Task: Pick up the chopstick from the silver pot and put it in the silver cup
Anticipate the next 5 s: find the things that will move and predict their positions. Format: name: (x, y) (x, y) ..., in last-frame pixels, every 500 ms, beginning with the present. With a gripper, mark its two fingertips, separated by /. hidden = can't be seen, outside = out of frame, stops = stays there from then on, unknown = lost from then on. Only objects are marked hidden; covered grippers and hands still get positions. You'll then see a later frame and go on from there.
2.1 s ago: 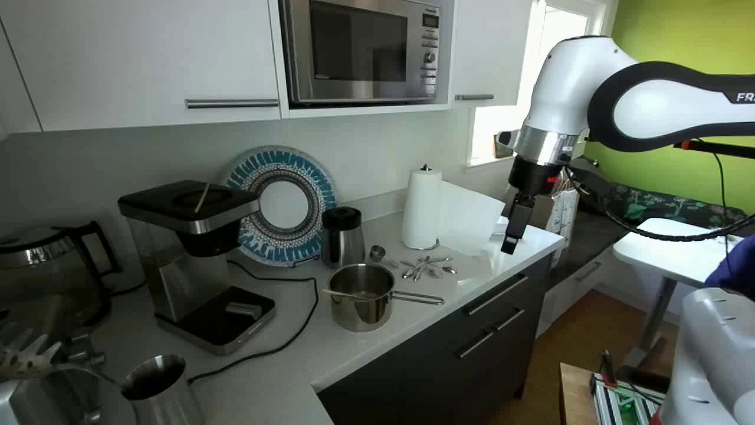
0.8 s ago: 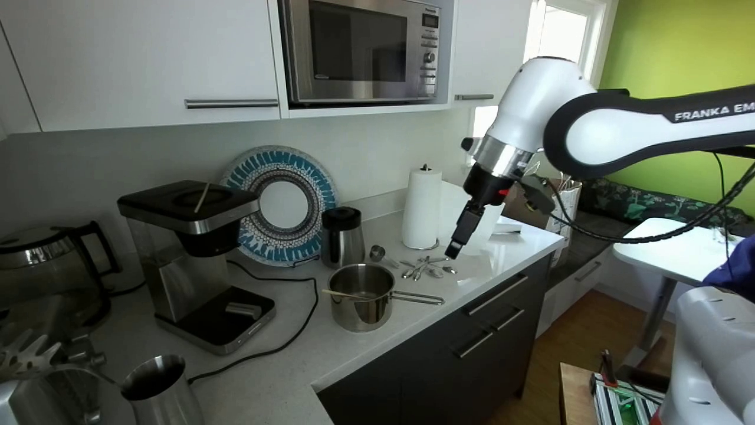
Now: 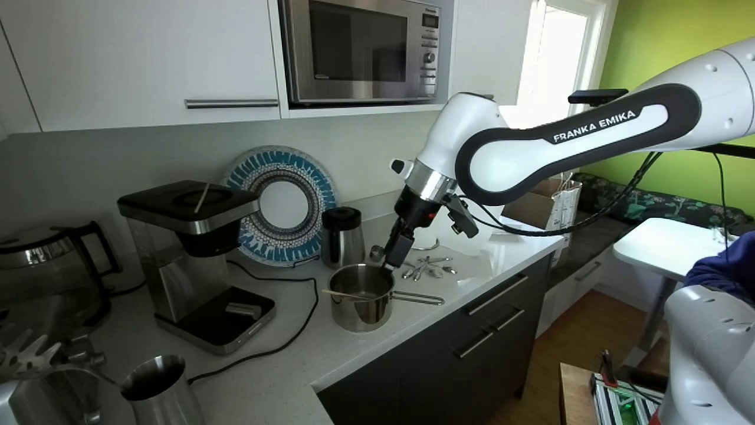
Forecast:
wooden chopstick: (352, 297) (352, 297) (352, 297) (352, 297) (352, 295) (353, 291) (350, 282) (317, 238) (286, 200) (255, 174) (178, 168)
gripper: (387, 255)/(384, 277) (365, 266)/(367, 300) (353, 262)/(356, 296) (352, 259)/(353, 295) (335, 283)/(332, 301) (326, 289)/(324, 296) (315, 261)/(314, 263) (301, 202)/(300, 205) (264, 163)/(262, 165) (244, 132)/(242, 134) (180, 85)/(177, 85)

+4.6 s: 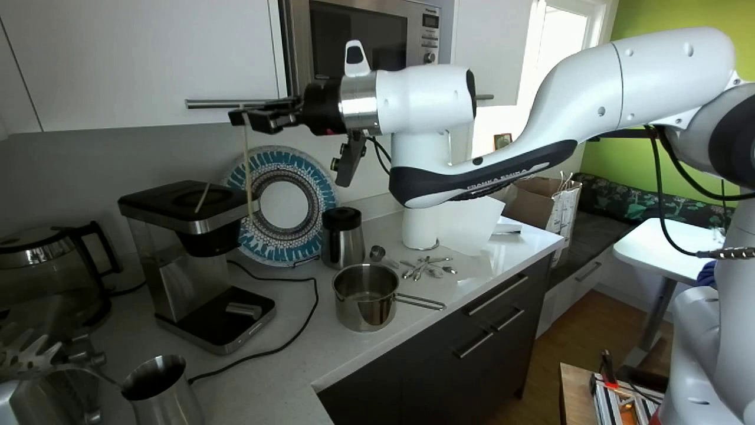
wooden chopstick: (248, 166) (160, 169) (130, 208) (120, 281) (161, 332) (167, 302) (156, 245) (123, 280) (129, 322) (160, 316) (171, 286)
gripper: (232, 114)/(229, 116) (165, 96)/(162, 95) (135, 133)/(132, 132) (116, 201)/(112, 201) (147, 283)/(144, 285) (151, 230)/(148, 232) (151, 174)/(147, 175) (118, 213)/(114, 214) (112, 261)/(107, 263) (144, 255)/(140, 257) (159, 221)/(155, 223)

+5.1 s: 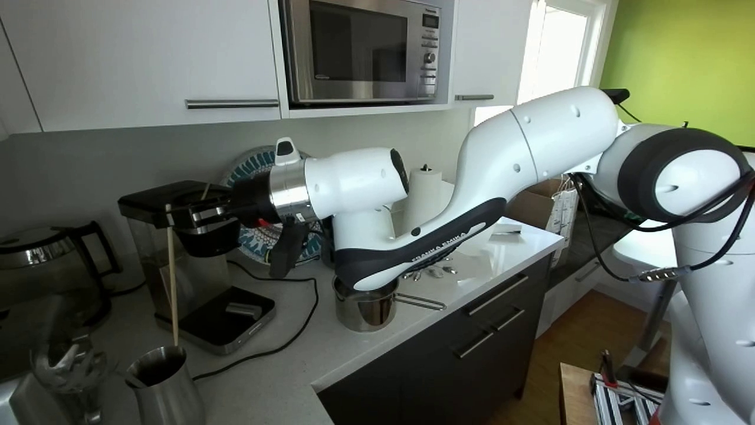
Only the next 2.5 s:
wooden chopstick: (172, 277) (177, 342) (177, 384) (170, 394) stops
gripper: (158, 220)/(155, 222) (157, 232)/(152, 233) (170, 237)/(141, 246) (126, 253)/(82, 259) (120, 289)/(76, 300) (172, 320)/(137, 346)

